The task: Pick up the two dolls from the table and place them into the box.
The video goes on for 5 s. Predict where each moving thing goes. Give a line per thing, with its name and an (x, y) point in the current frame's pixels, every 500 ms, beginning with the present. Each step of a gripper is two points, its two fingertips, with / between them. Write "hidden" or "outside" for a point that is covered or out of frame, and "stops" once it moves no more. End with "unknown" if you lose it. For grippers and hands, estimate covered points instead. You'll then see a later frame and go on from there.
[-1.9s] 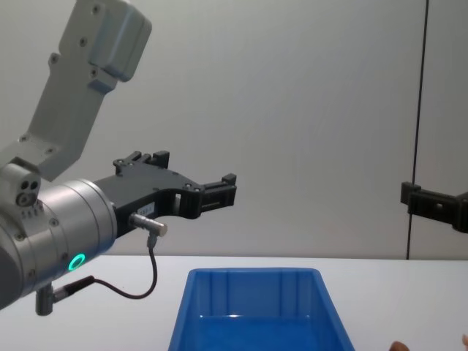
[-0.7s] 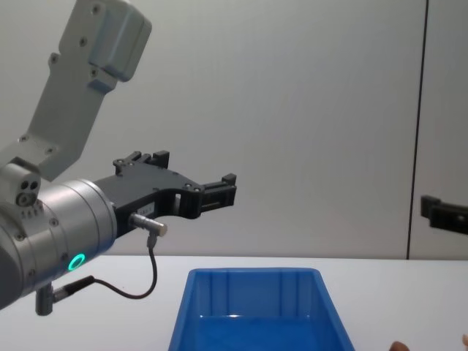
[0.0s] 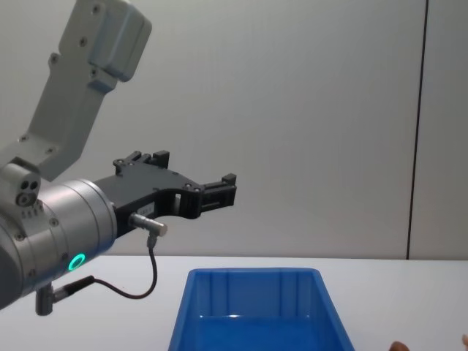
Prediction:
pink toy pig: (466, 342) (466, 342) (466, 342) (465, 343) (463, 342) (443, 337) (377, 338) (312, 339) (263, 340) hidden hidden
robot's right gripper: outside outside outside outside outside outside (410, 290)/(432, 281) (322, 277)/(343, 266) (258, 309)/(294, 288) (273, 294)/(326, 265) (336, 301)/(391, 274)

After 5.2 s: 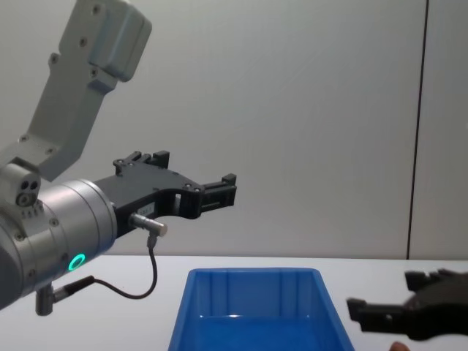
brown toy animal: (399, 347) hidden (399, 347) (401, 347) (399, 324) (394, 286) (340, 262) (290, 302) (271, 346) stops
robot's left gripper: (163, 160)/(225, 182) (163, 160)/(225, 182) (163, 160)/(225, 182) (163, 160)/(225, 182) (163, 160)/(225, 182) (163, 160)/(225, 182) (163, 160)/(225, 182) (163, 160)/(225, 182) (163, 160)/(225, 182) (163, 160)/(225, 182) (145, 166)/(208, 189)
robot's right gripper: (351, 315)/(405, 286) outside/(436, 322) outside/(452, 349) outside outside (390, 309)/(412, 296) (326, 261)/(348, 249) (278, 288)/(312, 269) (286, 289)/(337, 264) (342, 289)/(393, 264) (365, 289)/(414, 264)

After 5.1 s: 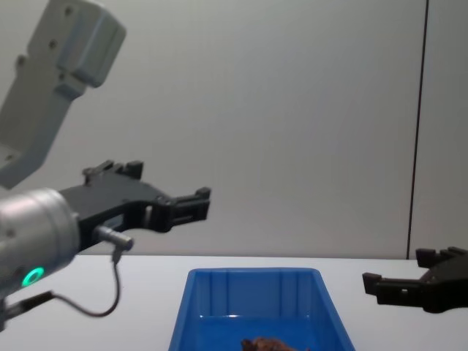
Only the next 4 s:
blue ball: hidden hidden hidden hidden hidden hidden (124, 319) (155, 267) (239, 318)
robot's left gripper: (135, 172)/(198, 196) (74, 236)/(139, 262) (50, 298)/(111, 325) (68, 332)/outside outside outside outside (151, 259)/(167, 271) (219, 213)/(248, 235)

